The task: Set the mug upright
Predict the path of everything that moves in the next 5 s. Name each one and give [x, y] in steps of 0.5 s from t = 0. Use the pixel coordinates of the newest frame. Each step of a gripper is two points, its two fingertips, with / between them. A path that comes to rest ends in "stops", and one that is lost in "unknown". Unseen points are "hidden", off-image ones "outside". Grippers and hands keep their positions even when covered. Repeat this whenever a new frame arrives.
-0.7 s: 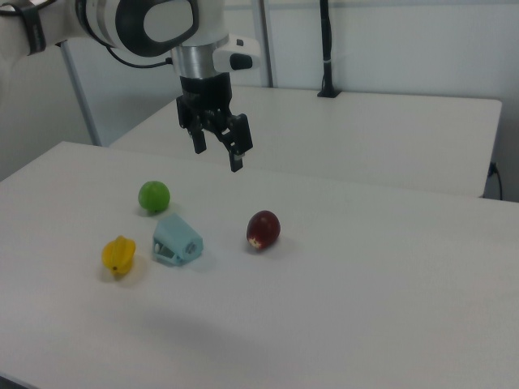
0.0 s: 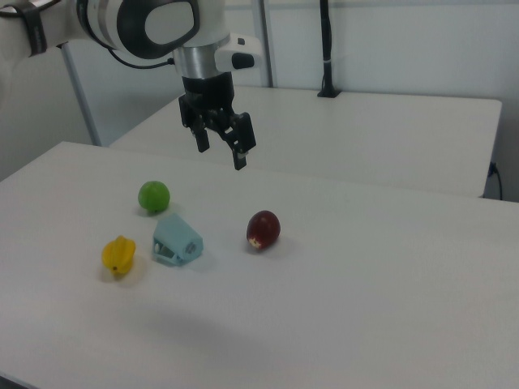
light blue mug: [177, 241] [177, 241] [177, 241] [177, 241] [177, 241] [178, 241] [179, 241] [174, 236] [169, 229] [179, 228] [185, 227]
robot gripper: [204, 150]/[240, 168] [187, 157]/[221, 167] [171, 171]/[200, 174] [159, 195]/[184, 192] [158, 219]/[179, 215] [160, 223]/[180, 220] [163, 227]/[182, 226] [166, 226]/[182, 227] [171, 223]/[184, 225] [185, 215]/[200, 218] [194, 211]/[209, 213]

